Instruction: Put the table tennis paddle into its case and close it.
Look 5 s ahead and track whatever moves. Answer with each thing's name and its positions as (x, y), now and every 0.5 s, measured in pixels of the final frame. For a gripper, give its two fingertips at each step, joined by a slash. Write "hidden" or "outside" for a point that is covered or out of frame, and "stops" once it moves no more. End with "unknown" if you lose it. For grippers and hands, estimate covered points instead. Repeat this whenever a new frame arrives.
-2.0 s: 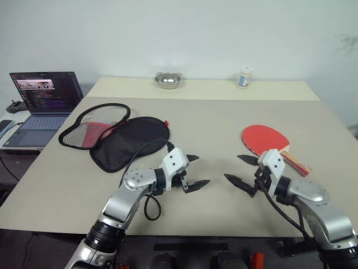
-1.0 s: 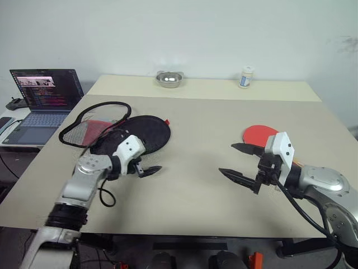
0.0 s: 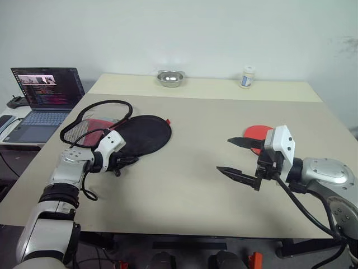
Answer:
red and black paddle case: (116, 134) (147, 136) (181, 146) (182, 147) (183, 147) (181, 147) (182, 146) (187, 149) (189, 152) stops
white and blue plush zipper charm: (112, 124) (124, 128) (154, 135) (155, 134) stops
left gripper: (136, 156)/(139, 159) (172, 155)/(174, 157) (215, 157)/(218, 162) (206, 150)/(215, 166) (175, 138)/(182, 155) (171, 136)/(179, 153) (176, 136)/(183, 153) (182, 136)/(188, 155) (185, 137)/(191, 155) (191, 137)/(197, 156) (203, 137)/(208, 160)
right gripper: (227, 140)/(216, 166) (235, 138)/(224, 164) (247, 144)/(236, 169) (244, 146)/(233, 169) (230, 154)/(216, 166) (216, 159)/(210, 164) (219, 155)/(216, 159) (238, 150)/(231, 156) (261, 142)/(246, 149) (296, 143)/(276, 152) (289, 151)/(276, 159)

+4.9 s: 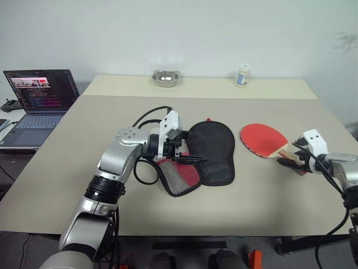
red table tennis paddle: (270, 145) (267, 146) (267, 127) (220, 130) (212, 138) (209, 141) (208, 143) (209, 145) (211, 145) stops
red and black paddle case: (189, 154) (188, 155) (186, 155) (188, 154) (186, 155) (185, 155) (185, 155) (186, 155) (189, 154) (200, 150) (211, 149)
left gripper: (204, 137)/(208, 160) (201, 138)/(206, 161) (195, 133)/(199, 154) (176, 130)/(182, 149) (169, 129)/(177, 148) (169, 130)/(176, 148) (168, 132)/(175, 150) (160, 140)/(167, 158) (148, 153)/(157, 168) (164, 143)/(172, 157) (198, 127)/(204, 139)
right gripper: (291, 150)/(276, 160) (281, 154)/(275, 158) (277, 142)/(271, 145) (230, 149)/(225, 152) (220, 155)/(215, 159) (217, 159)/(212, 162) (217, 154)/(204, 158) (224, 146)/(207, 155) (238, 143)/(226, 164) (251, 142)/(241, 170) (258, 141)/(246, 165)

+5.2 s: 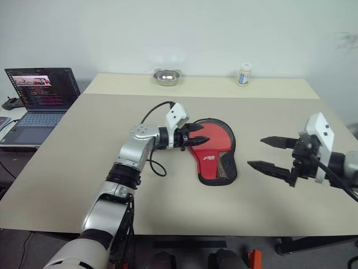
red table tennis paddle: (212, 145) (215, 145) (210, 144) (206, 145) (204, 154) (205, 169) (213, 176) stops
red and black paddle case: (212, 151) (215, 151) (210, 151) (208, 150) (205, 161) (206, 178) (214, 185) stops
white and blue plush zipper charm: (158, 136) (161, 136) (157, 136) (154, 137) (154, 138) (158, 141) (164, 147) (166, 149) (166, 149) (166, 150) (166, 152)
left gripper: (204, 127)/(210, 138) (178, 136)/(183, 148) (177, 137)/(181, 150) (175, 138)/(180, 151) (173, 159)/(175, 175) (172, 171)/(172, 188) (174, 175)/(173, 192) (175, 172)/(175, 189) (177, 164)/(178, 179) (173, 152)/(176, 166) (168, 148)/(174, 162)
right gripper: (260, 140)/(247, 162) (242, 145)/(228, 153) (237, 149)/(222, 156) (222, 154)/(218, 157) (216, 168)/(213, 170) (219, 184)/(215, 187) (229, 190)/(225, 193) (233, 179)/(227, 185) (235, 152)/(222, 168) (222, 153)/(208, 169) (218, 155)/(203, 170)

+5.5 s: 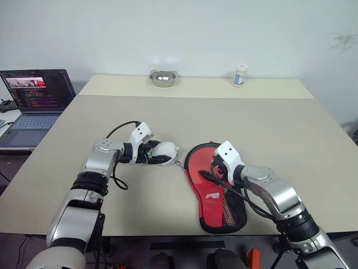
white and blue plush zipper charm: (166, 154) (171, 152) (189, 133) (211, 127) (238, 123) (242, 132) (245, 142) (245, 144) (248, 143) stops
left gripper: (164, 144)/(172, 158) (169, 146)/(175, 152) (187, 128)/(192, 133) (212, 123)/(215, 129) (241, 119)/(244, 126) (245, 128)/(247, 137) (249, 138)/(249, 149) (238, 119)/(242, 136) (210, 104)/(222, 121) (218, 147)/(222, 170) (221, 160)/(226, 182)
right gripper: (213, 158)/(198, 171) (211, 162)/(196, 175) (210, 163)/(195, 176) (210, 165)/(195, 179) (209, 169)/(194, 183) (207, 170)/(192, 184) (206, 170)/(191, 184) (209, 169)/(194, 185) (228, 162)/(212, 181) (260, 145)/(242, 162) (258, 138)/(240, 150)

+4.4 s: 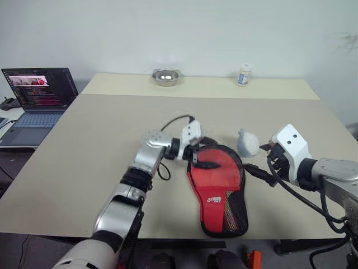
red table tennis paddle: (216, 179) (216, 179) (219, 178) (219, 178) (222, 179) (223, 180) (224, 181) stops
red and black paddle case: (218, 188) (218, 188) (220, 188) (221, 188) (223, 188) (225, 190) (226, 191) stops
white and blue plush zipper charm: (248, 143) (249, 143) (252, 143) (257, 148) (262, 157) (277, 189) (279, 224) (275, 251) (260, 256) (251, 257) (253, 258)
left gripper: (218, 142)/(222, 165) (221, 160)/(225, 182) (223, 160)/(228, 182) (223, 160)/(228, 181) (225, 160)/(232, 180) (226, 161)/(233, 181) (228, 163)/(235, 183) (229, 164)/(236, 184) (231, 162)/(237, 183) (227, 156)/(233, 178) (191, 146)/(200, 166)
right gripper: (259, 147)/(242, 165) (261, 139)/(243, 152) (250, 135)/(236, 144) (254, 141)/(247, 146) (260, 151)/(255, 160) (277, 182)/(272, 193) (280, 217)/(275, 231) (278, 235)/(273, 251) (269, 187)/(260, 206) (258, 148)/(246, 168) (262, 148)/(251, 165)

